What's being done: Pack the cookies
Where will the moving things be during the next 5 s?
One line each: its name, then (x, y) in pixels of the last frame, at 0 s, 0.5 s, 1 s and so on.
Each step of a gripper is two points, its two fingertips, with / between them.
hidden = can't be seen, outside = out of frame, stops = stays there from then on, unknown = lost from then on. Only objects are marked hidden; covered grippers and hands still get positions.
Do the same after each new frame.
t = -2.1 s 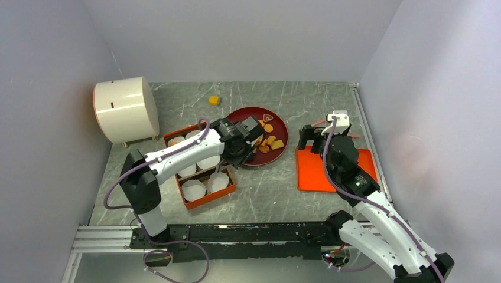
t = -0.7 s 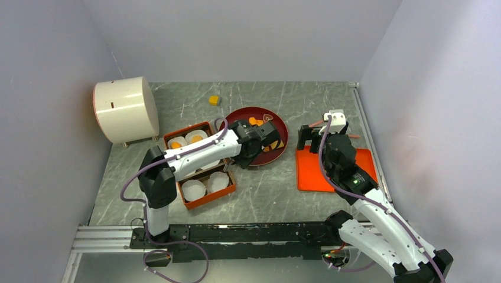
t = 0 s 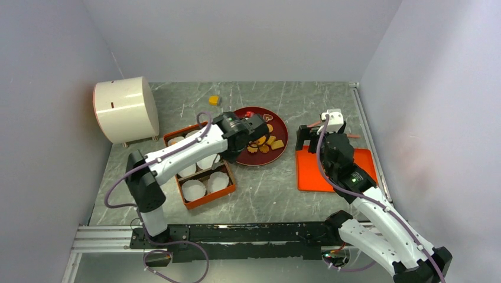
metal tongs: (228, 157) (207, 162) (206, 165) (205, 168) (208, 164) (213, 151) (237, 145) (248, 145) (248, 146) (245, 150) (235, 150)
robot's left gripper: (218, 153)/(224, 158) (195, 159)/(202, 163) (194, 165)/(201, 169) (196, 167)/(205, 172) (196, 164)/(206, 169) (204, 149)/(213, 153) (228, 144)/(237, 150) (238, 141)/(247, 148) (235, 143)/(244, 151) (233, 146)/(241, 153) (224, 147)/(232, 153)

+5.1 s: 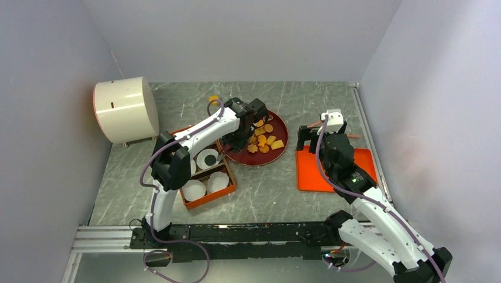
metal tongs: (233, 150) (233, 144) (230, 141) (229, 151) (230, 151) (231, 149) (234, 149) (239, 150) (243, 151) (243, 149) (236, 146)

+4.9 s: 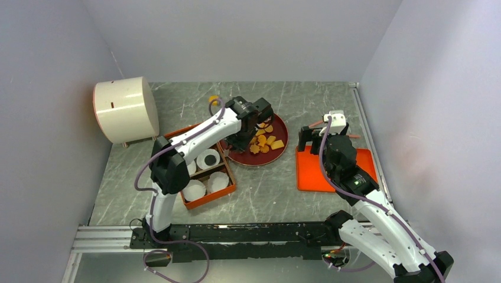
metal tongs: (239, 146) (215, 147) (195, 155) (185, 165) (182, 171) (184, 170) (187, 156) (198, 146) (229, 150) (245, 154) (249, 157)
robot's left gripper: (229, 147)/(235, 152) (208, 147)/(215, 150) (188, 155)/(196, 158) (178, 167)/(185, 168) (174, 173)/(182, 175) (173, 173)/(184, 176) (177, 160)/(188, 162) (187, 148)/(196, 150) (229, 148)/(237, 153) (237, 154)/(246, 160) (237, 157)/(246, 163)
robot's right gripper: (300, 132)/(326, 130) (296, 133)/(322, 130) (292, 133)/(317, 129) (290, 133)/(315, 129) (290, 133)/(314, 129) (289, 133)/(313, 129) (289, 132)/(313, 128) (290, 131)/(314, 128) (293, 130)/(318, 127) stops

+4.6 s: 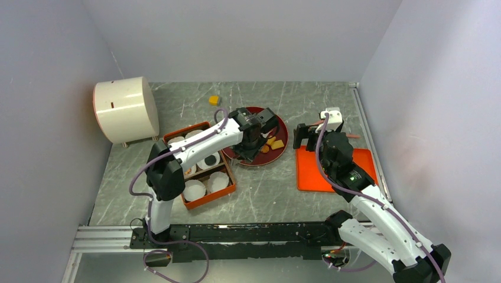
metal tongs: (247, 156) (249, 157) (249, 154) (241, 153) (220, 163) (208, 176) (204, 184) (205, 184) (206, 184) (208, 184) (218, 172)
robot's left gripper: (237, 155)/(246, 161) (238, 158)/(246, 164) (240, 154)/(246, 159) (234, 151)/(240, 155) (214, 161)/(220, 165) (204, 176)/(211, 180) (197, 187)/(204, 191) (196, 187)/(205, 192) (199, 185)/(208, 190) (200, 183)/(210, 189) (207, 171)/(216, 177)

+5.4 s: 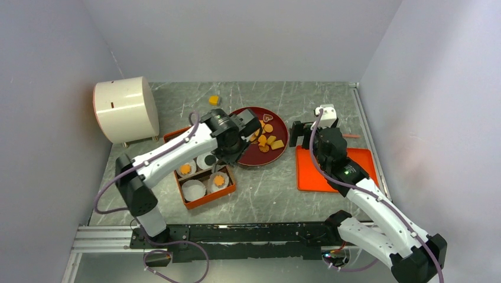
metal tongs: (228, 159) (242, 151) (248, 148) (248, 145) (243, 143) (228, 149) (210, 160) (195, 174) (189, 178) (188, 183) (188, 185)
golden brown cookie: (251, 140) hidden hidden hidden hidden hidden hidden (213, 161) (205, 169) (205, 176) (208, 175)
robot's left gripper: (222, 159)/(230, 165) (236, 147)/(245, 154) (236, 145)/(245, 151) (240, 145)/(245, 149) (237, 144)/(242, 148) (222, 146)/(227, 149) (204, 160)/(210, 163) (190, 176)/(197, 179) (184, 179)/(191, 182) (183, 189)/(190, 191) (186, 184)/(193, 187)

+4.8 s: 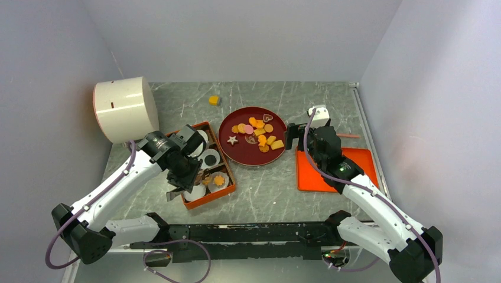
orange box with paper cups: (199, 164) (199, 164) (199, 164) (199, 164) (199, 164) (199, 164) (199, 164) (204, 162) (213, 158) stops
dark red plate of cookies: (253, 136) (253, 136) (253, 136) (253, 136) (253, 136) (253, 136) (253, 136) (256, 133) (262, 128) stops
metal tongs: (187, 188) (191, 179) (195, 169) (189, 155) (184, 141) (185, 139) (187, 140) (189, 141) (201, 151) (204, 165) (203, 178)
round black cookie: (210, 160) (210, 160) hidden hidden (210, 160) (210, 160) (210, 160) (214, 156) (220, 152) (223, 150) hidden
orange swirl cookie: hidden hidden hidden hidden (186, 169) (186, 169) (186, 169) (192, 168) (203, 167) hidden hidden
orange flower cookie: (219, 181) (219, 181) (219, 181) (219, 181) (219, 181) (219, 181) (219, 181) (228, 173) (238, 163) stops
golden brown cookie: (206, 180) (211, 168) (217, 158) hidden hidden (200, 123) (201, 124) (205, 126) (222, 139) (226, 157) (224, 172)
robot's left gripper: (185, 189)/(191, 191) (187, 180)/(194, 182) (196, 168)/(202, 171) (202, 153)/(208, 156) (179, 139)/(186, 141) (180, 139)/(187, 141) (183, 140)/(189, 142) (184, 142)/(190, 144) (197, 149)/(203, 152) (198, 168)/(204, 171) (199, 183)/(204, 187)
robot's right gripper: (285, 132)/(309, 129) (283, 133)/(307, 129) (283, 133)/(306, 129) (281, 134)/(304, 129) (269, 143)/(288, 134) (241, 181)/(257, 167) (227, 182)/(242, 167) (237, 171)/(255, 157) (250, 150)/(269, 139) (255, 146)/(275, 137) (258, 149)/(279, 140)

